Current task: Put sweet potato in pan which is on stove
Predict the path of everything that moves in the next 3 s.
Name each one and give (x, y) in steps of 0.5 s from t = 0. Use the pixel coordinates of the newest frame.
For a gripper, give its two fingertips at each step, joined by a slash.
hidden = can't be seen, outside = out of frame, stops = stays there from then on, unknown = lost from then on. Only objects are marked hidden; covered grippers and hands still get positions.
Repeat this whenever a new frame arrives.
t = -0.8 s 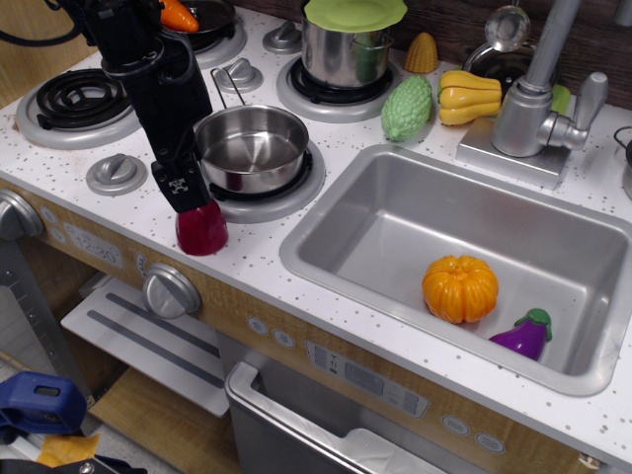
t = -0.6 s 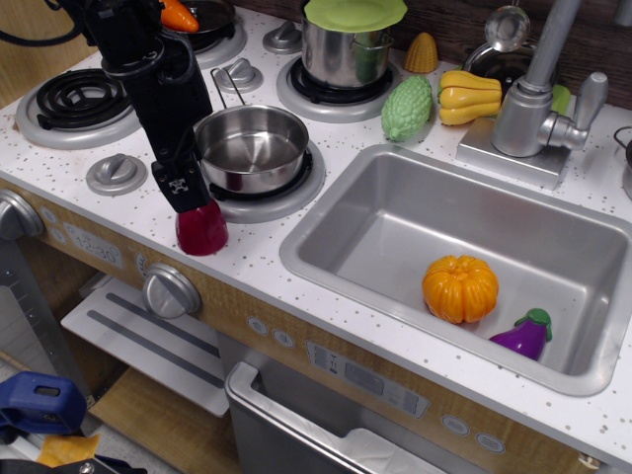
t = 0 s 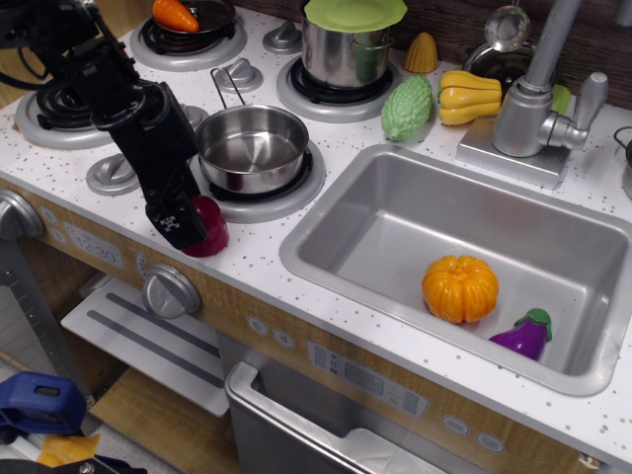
dark red toy sweet potato: (201, 225) (204, 218) (215, 178) (225, 138) (237, 111) (245, 129) (246, 146)
black robot gripper: (192, 243)/(196, 205) (198, 241)/(203, 213) (209, 201)/(214, 174) (220, 162)/(225, 135) (233, 134)/(237, 107) (240, 151)/(244, 125) (234, 162)/(241, 126)

